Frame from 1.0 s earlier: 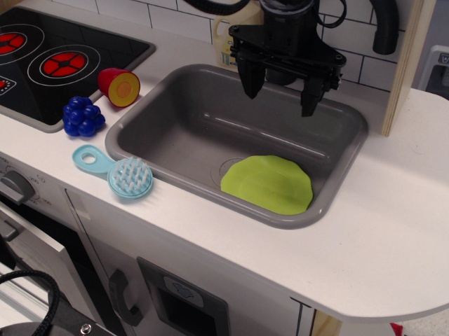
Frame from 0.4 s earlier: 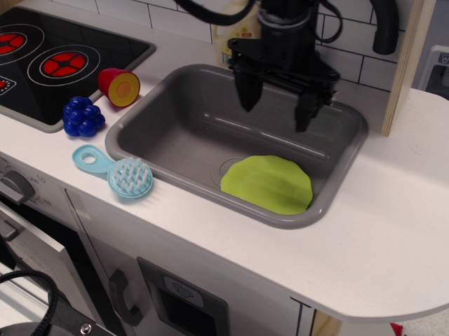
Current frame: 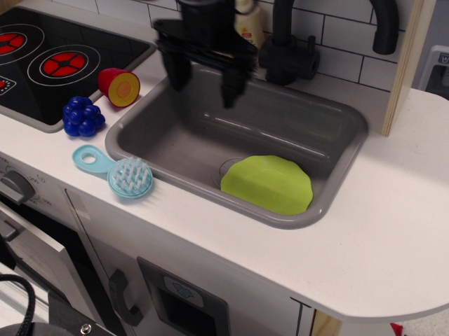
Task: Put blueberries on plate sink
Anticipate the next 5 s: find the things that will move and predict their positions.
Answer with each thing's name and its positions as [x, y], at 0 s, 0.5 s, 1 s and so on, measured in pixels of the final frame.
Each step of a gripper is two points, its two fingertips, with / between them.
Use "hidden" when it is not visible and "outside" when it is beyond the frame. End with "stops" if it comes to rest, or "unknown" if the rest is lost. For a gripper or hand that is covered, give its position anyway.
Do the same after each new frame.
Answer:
blue toy blueberry cluster: [83, 117] [83, 117] [83, 117] [83, 117] [84, 117] [84, 117] [83, 117] [99, 93] [175, 105] [215, 131] [255, 157]
black robot gripper: [177, 90]/[229, 108] [85, 76]/[133, 94] [36, 69]/[79, 87] [43, 93]/[87, 112] [47, 115]/[91, 133] [56, 120]/[99, 139] [58, 120]/[97, 138] [74, 99]/[116, 112] [149, 110]/[196, 123] [187, 133]/[237, 146] [224, 157]/[277, 169]

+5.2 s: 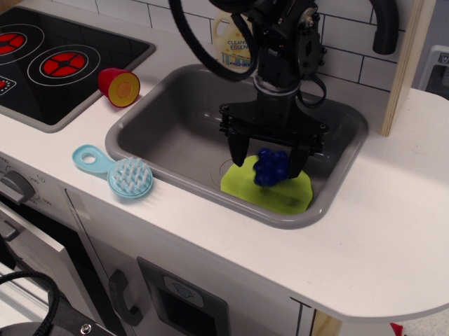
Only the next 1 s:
black robot gripper: [239, 166]/[293, 178] [234, 127]/[291, 138] [231, 104]/[290, 114]

